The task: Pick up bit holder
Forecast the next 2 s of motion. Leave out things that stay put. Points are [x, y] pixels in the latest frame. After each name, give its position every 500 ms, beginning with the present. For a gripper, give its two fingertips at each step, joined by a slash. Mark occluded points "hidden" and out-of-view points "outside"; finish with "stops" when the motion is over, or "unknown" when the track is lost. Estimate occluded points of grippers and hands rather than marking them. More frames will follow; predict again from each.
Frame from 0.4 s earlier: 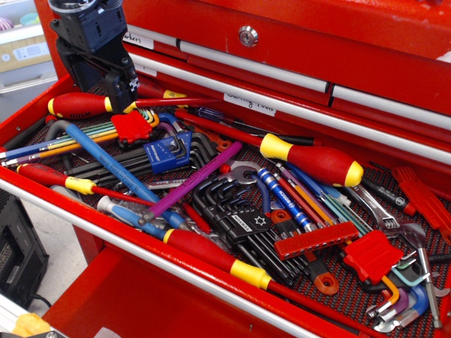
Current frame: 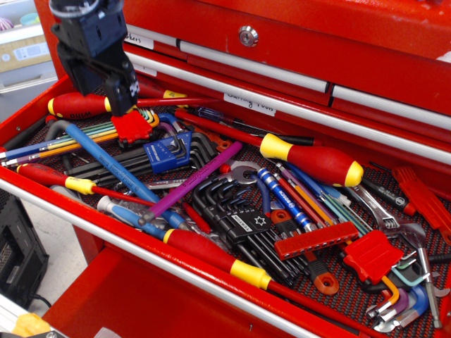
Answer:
black robot gripper: [86, 94]/[119, 116] [200, 123]/[227, 159] [276, 183]/[304, 227] [287, 211]/[312, 257] [296, 234]/[316, 274]

